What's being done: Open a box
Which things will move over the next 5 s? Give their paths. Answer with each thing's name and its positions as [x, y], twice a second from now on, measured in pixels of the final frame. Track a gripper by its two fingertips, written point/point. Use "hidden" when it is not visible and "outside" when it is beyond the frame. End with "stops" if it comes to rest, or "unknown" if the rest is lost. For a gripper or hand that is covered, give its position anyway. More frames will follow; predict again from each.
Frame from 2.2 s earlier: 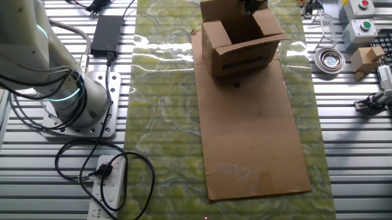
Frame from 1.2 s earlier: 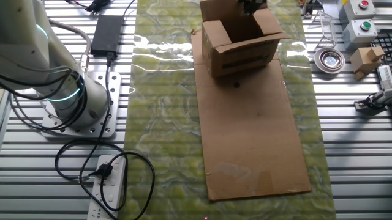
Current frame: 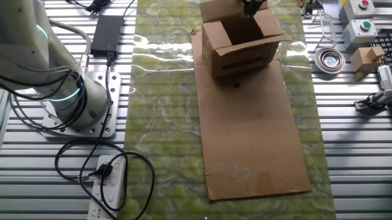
brown cardboard box: [239, 36] [239, 36] [240, 37] [241, 40] [242, 43] [240, 43] [239, 43] [239, 44] [239, 44] [239, 42] [239, 40]
gripper: [241, 2]/[243, 19] [241, 3]/[243, 20] [241, 8]/[243, 23] [240, 13]/[242, 24] [240, 15]/[242, 24] [241, 19]/[241, 20] [241, 20]/[241, 21] [241, 21]/[241, 22] [242, 20]/[242, 21] [241, 14]/[242, 22] [242, 12]/[245, 22]

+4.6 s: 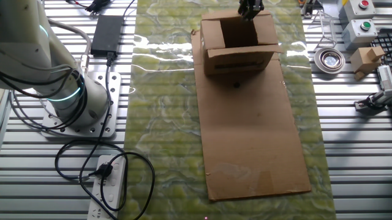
gripper: [241, 16]/[242, 21] [242, 12]/[244, 22] [245, 16]/[247, 24] [245, 24]/[247, 29] [245, 26]/[247, 31] [248, 27]/[251, 32] stops

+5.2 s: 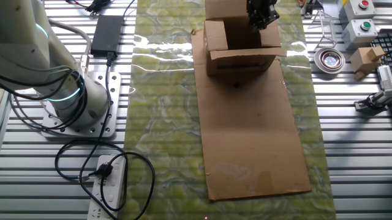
gripper: [251, 27]/[254, 32] [253, 26]/[256, 31] [255, 25]/[258, 30] [256, 26]/[260, 31] [260, 25]/[270, 32] [263, 30]/[276, 34] [263, 36]/[277, 38] [258, 37]/[279, 38] [257, 37]/[280, 39] [255, 38]/[282, 39] [258, 37]/[285, 38]

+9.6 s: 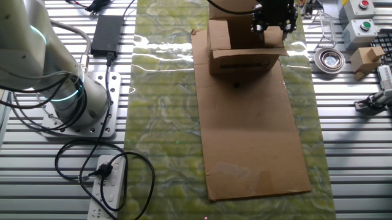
gripper: [265, 40]/[281, 40] [265, 39]/[281, 39] [263, 40]/[280, 41] [263, 39]/[279, 41] [262, 38]/[278, 41] [262, 37]/[278, 42] [262, 37]/[277, 42] [259, 37]/[274, 44] stops

